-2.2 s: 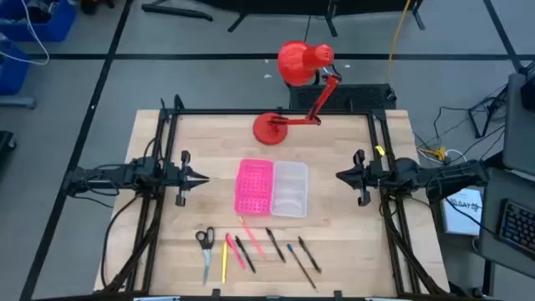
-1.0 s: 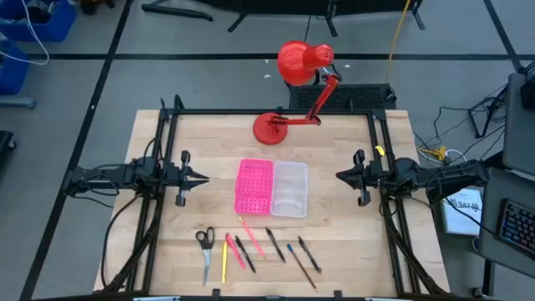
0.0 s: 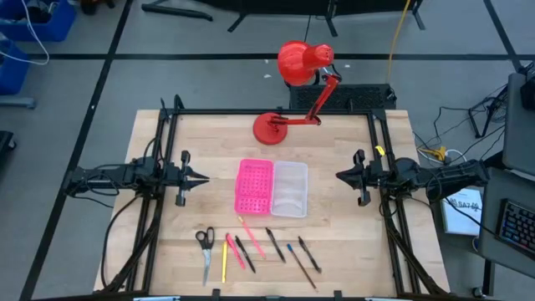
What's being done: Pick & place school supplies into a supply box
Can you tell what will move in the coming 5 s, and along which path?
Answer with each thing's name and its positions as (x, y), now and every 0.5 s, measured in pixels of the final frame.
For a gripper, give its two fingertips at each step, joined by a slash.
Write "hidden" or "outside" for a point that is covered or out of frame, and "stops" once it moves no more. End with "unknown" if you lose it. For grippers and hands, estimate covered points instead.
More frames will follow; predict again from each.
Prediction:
robot's left gripper: (210, 178)/(210, 181) (210, 178)/(210, 181) (210, 178)/(210, 181) (210, 178)/(210, 181) (210, 178)/(210, 181) (208, 175)/(208, 177) (212, 172)/(212, 174) (217, 175)/(218, 176) (200, 231)/(203, 231) (206, 239)/(218, 242) (202, 238)/(215, 240)

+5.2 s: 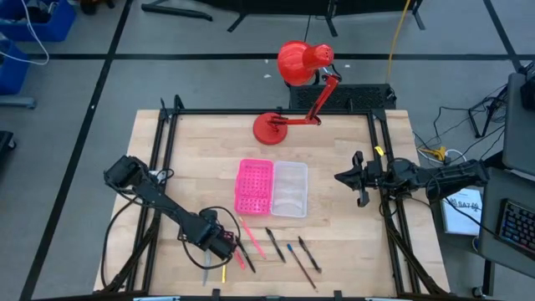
black-handled scissors: (206, 251) (206, 251) (206, 251) (206, 251) (207, 251) (207, 250) (208, 244) (258, 201) (293, 176) (291, 178) (290, 181)
robot's left gripper: (201, 237)/(214, 239) (205, 236)/(218, 238) (206, 235)/(213, 236) (201, 235)/(210, 236) (204, 237)/(212, 238) (206, 236)/(208, 237) (213, 228)/(214, 228) (262, 186)/(262, 187) (298, 164)/(299, 164) (297, 167)/(298, 167) (294, 172)/(294, 172)

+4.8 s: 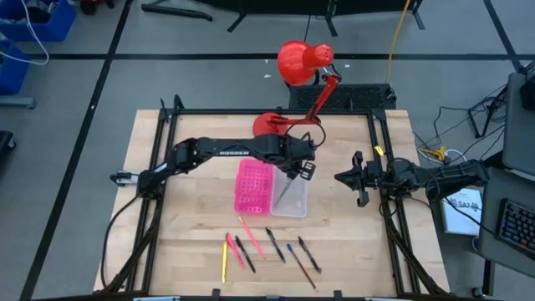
black-handled scissors: (290, 180) (289, 184) (287, 188) (286, 190) (286, 191) (286, 191) (288, 191) (292, 190) stops
robot's left gripper: (295, 167)/(295, 167) (291, 174)/(292, 175) (289, 178)/(295, 181) (287, 162)/(290, 166) (243, 187)/(243, 187) (241, 202)/(241, 202) (247, 212)/(247, 212) (255, 200)/(255, 200) (289, 223)/(289, 223) (297, 234)/(297, 234) (301, 217)/(301, 217)

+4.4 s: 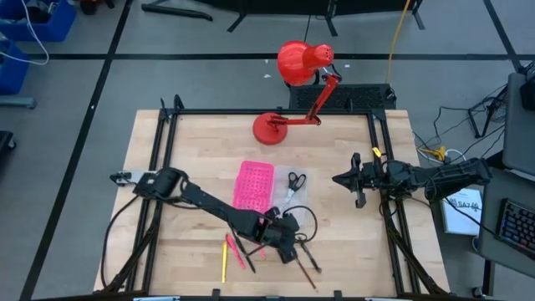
robot's left gripper: (296, 234)/(296, 234) (301, 219)/(301, 219) (307, 220)/(307, 220) (287, 204)/(287, 204) (243, 176)/(243, 176) (228, 181)/(228, 182) (224, 155)/(225, 157) (222, 153)/(223, 155) (221, 149)/(223, 151) stops
robot's right gripper: (332, 180)/(332, 180) (332, 180)/(332, 180) (332, 182)/(332, 182) (338, 201)/(338, 201) (339, 200)/(339, 200) (336, 185)/(336, 185) (324, 190)/(324, 190) (318, 234)/(318, 234) (320, 259)/(320, 259) (313, 264)/(321, 258) (313, 265)/(321, 259)

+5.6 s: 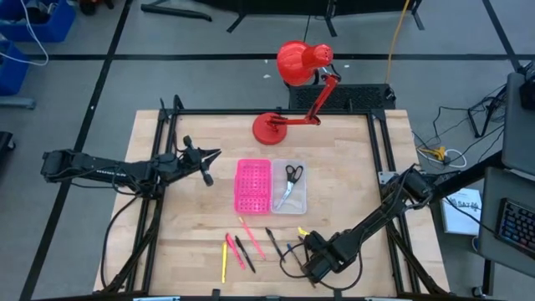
black pen: (309, 254) (309, 250) (301, 226) (284, 182) stops
robot's right gripper: (324, 254)/(326, 252) (319, 254)/(320, 253) (302, 232)/(303, 231) (284, 186)/(285, 186) (284, 190)/(285, 190) (283, 190)/(284, 189) (283, 189)/(285, 189) (280, 189)/(284, 188) (291, 181)/(293, 178) (325, 173)/(326, 173) (325, 170)/(325, 170)

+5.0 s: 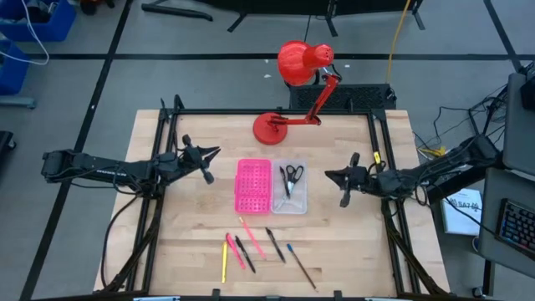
robot's left gripper: (220, 147)/(221, 149) (222, 168)/(223, 170) (220, 219)/(221, 221) (223, 269)/(225, 270) (222, 269)/(235, 273) (214, 269)/(227, 274) (225, 273)/(227, 273) (226, 270)/(227, 270) (221, 269)/(222, 269) (229, 262)/(229, 262) (231, 258)/(234, 262)
robot's right gripper: (325, 170)/(325, 170) (324, 173)/(324, 173) (324, 174)/(324, 174) (324, 176)/(324, 176) (323, 188)/(323, 188) stops

